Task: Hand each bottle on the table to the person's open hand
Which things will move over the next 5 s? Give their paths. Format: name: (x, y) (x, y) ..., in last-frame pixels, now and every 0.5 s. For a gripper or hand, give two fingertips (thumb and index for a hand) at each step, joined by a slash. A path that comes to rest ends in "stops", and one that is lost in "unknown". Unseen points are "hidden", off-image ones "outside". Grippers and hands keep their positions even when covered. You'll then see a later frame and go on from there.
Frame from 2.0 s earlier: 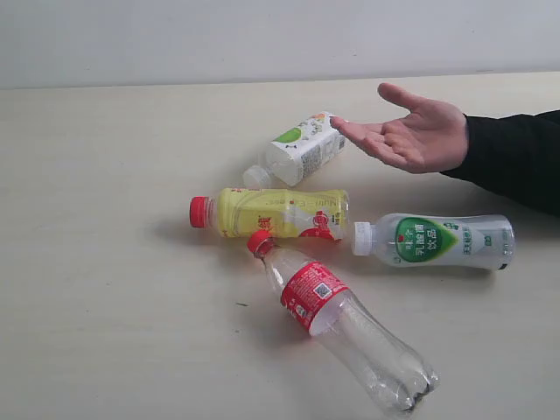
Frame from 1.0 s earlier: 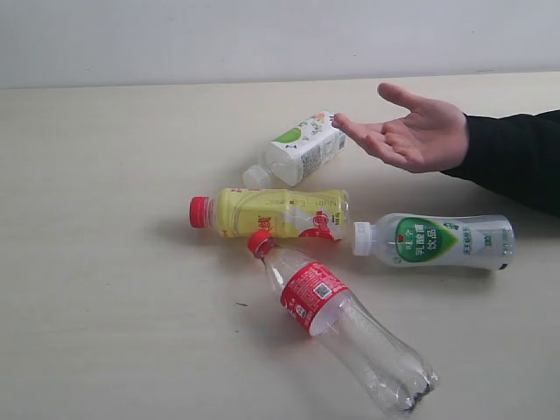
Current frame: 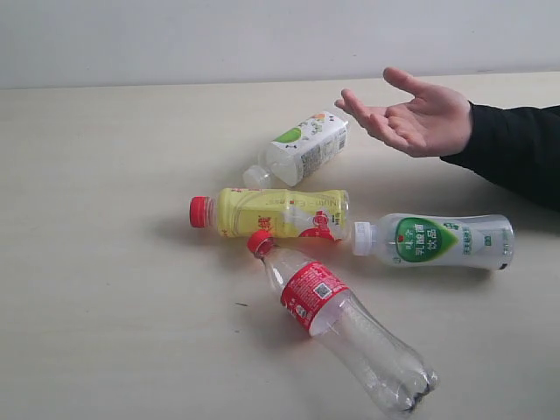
black robot gripper: outside outside outside outside outside outside outside (231, 249)/(290, 181) (286, 322)/(350, 252) (307, 362)/(373, 292) (309, 369)/(370, 306)
person's hand: (386, 73)/(344, 92) (388, 66)/(348, 87) (386, 74)/(347, 94) (382, 78)/(346, 94) (383, 77)/(349, 93) (384, 78)/(351, 92) (384, 80)/(350, 97) (383, 83)/(350, 101) stops

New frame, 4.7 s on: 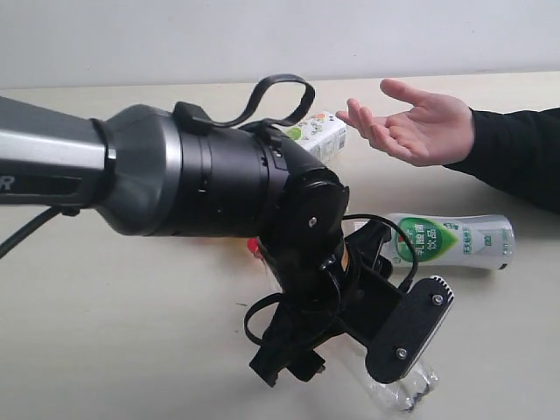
clear cola bottle with red label: (345, 325) (338, 331) (336, 337) (350, 335) (365, 252) (366, 145) (366, 89) (371, 81) (376, 81) (401, 82) (443, 85)
black robot gripper: (306, 369)/(372, 299) (311, 368)/(368, 310) (320, 367)/(366, 318) (342, 366)/(370, 314) (370, 284)/(373, 225) (389, 163)/(359, 117) (397, 91)/(344, 65) (403, 76)/(343, 59) (408, 75)/(347, 60) (429, 70)/(369, 68) (463, 60)/(408, 85)
person's hand: (382, 84)/(351, 101) (382, 86)/(350, 103) (382, 88)/(350, 105) (382, 89)/(349, 107) (383, 92)/(350, 110) (383, 95)/(352, 115) (383, 100)/(352, 122) (384, 103)/(353, 126) (386, 104)/(354, 128) (385, 105)/(351, 127) (388, 109)/(345, 128)

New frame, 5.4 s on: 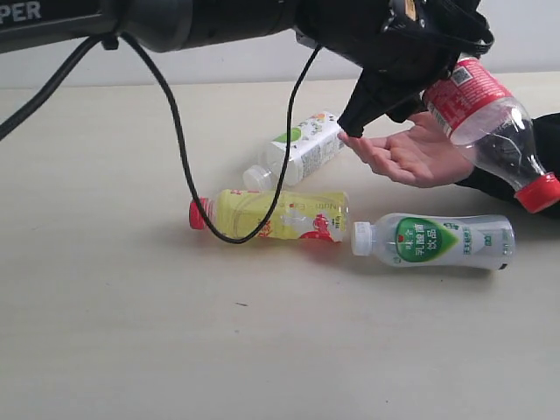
clear cola bottle with red label: (453, 87) (449, 104) (445, 121) (437, 129) (428, 134) (425, 143) (425, 149) (422, 154) (430, 149) (444, 137) (462, 115)
black robot gripper: (466, 58)/(418, 94) (461, 76)/(415, 112) (456, 94)/(411, 129) (449, 104)/(405, 139) (442, 109)/(398, 142) (441, 117)/(394, 153) (449, 97)/(384, 148) (450, 37)/(390, 88) (433, 39)/(394, 63) outside outside
person's hand: (398, 112)/(343, 133) (400, 116)/(353, 140) (403, 120)/(363, 146) (403, 121)/(365, 147) (398, 118)/(360, 146) (397, 118)/(360, 151) (395, 117)/(357, 149) (392, 111)/(357, 128) (394, 110)/(367, 124) (400, 103)/(389, 114) (418, 83)/(399, 107)

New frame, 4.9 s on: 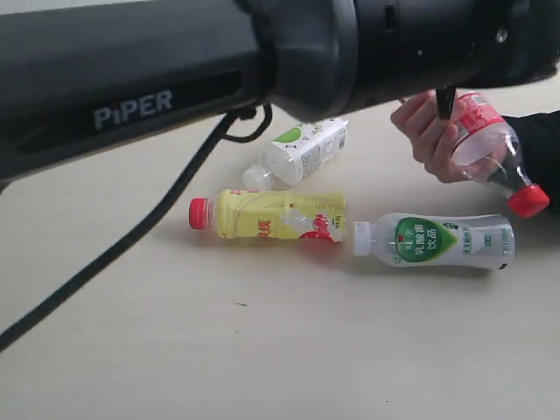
black robot gripper: outside outside outside outside outside (250, 93)/(248, 107) (247, 79)/(246, 89) (252, 50)/(242, 73) (348, 103)/(342, 148) (391, 159)/(385, 209) (414, 191)/(409, 241)
person's hand: (418, 83)/(399, 107) outside outside (468, 12)/(453, 34) (426, 48)/(397, 76) (384, 85)/(341, 117) (375, 93)/(329, 126) stops

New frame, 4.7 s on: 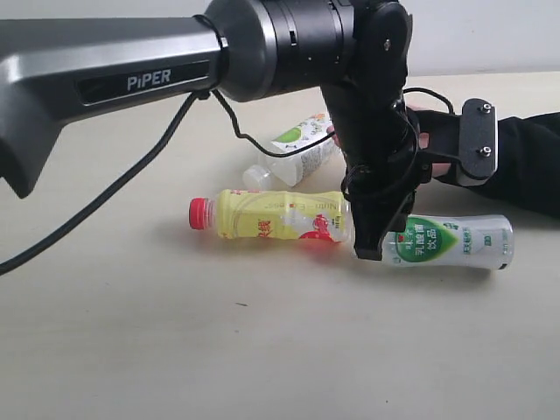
white bottle with green drop label: (436, 241) (436, 241) (436, 241) (438, 254) (439, 255) (457, 216) (476, 121) (417, 40) (411, 29) (429, 24) (444, 22)
black robot gripper: (401, 179)/(394, 229) (422, 199)/(420, 250) (440, 214)/(442, 266) (435, 230)/(432, 282) (434, 232)/(429, 282) (449, 193)/(453, 245) (455, 103)/(489, 148) (384, 43)/(444, 44) (378, 38)/(442, 28) (395, 39)/(454, 17) (409, 44)/(463, 8)
person's hand: (374, 96)/(329, 129) (374, 97)/(329, 129) (374, 98)/(329, 129) (374, 102)/(329, 131) (374, 104)/(329, 132) stops

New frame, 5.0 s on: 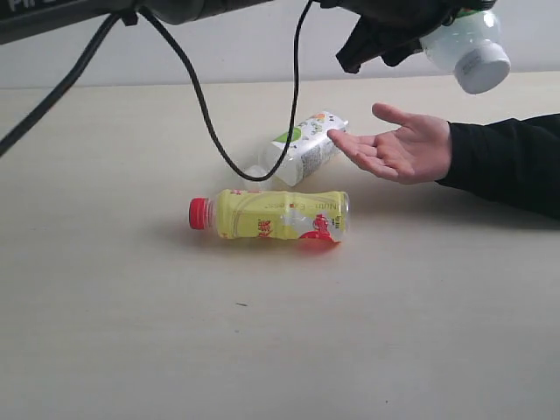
white bottle with green drop label: (444, 18) (430, 83) (418, 133) (412, 148) (416, 144) (415, 144) (414, 144) (412, 145) (415, 144) stops
black robot gripper: (409, 40)/(464, 3) (399, 101)/(450, 68) (390, 148)/(437, 117) (385, 161)/(433, 133) (389, 157)/(436, 129) (388, 157)/(436, 129) (384, 160)/(439, 127) (374, 164)/(447, 118) (374, 151)/(450, 104) (358, 121)/(441, 75) outside
person's hand: (374, 108)/(329, 133) (374, 110)/(330, 134) (375, 114)/(330, 138) (377, 122)/(332, 147) (378, 118)/(335, 142) (379, 116)/(337, 138) (379, 116)/(338, 136) (379, 116)/(338, 136) (380, 115)/(338, 135) (381, 112)/(339, 130) (381, 112)/(339, 129)

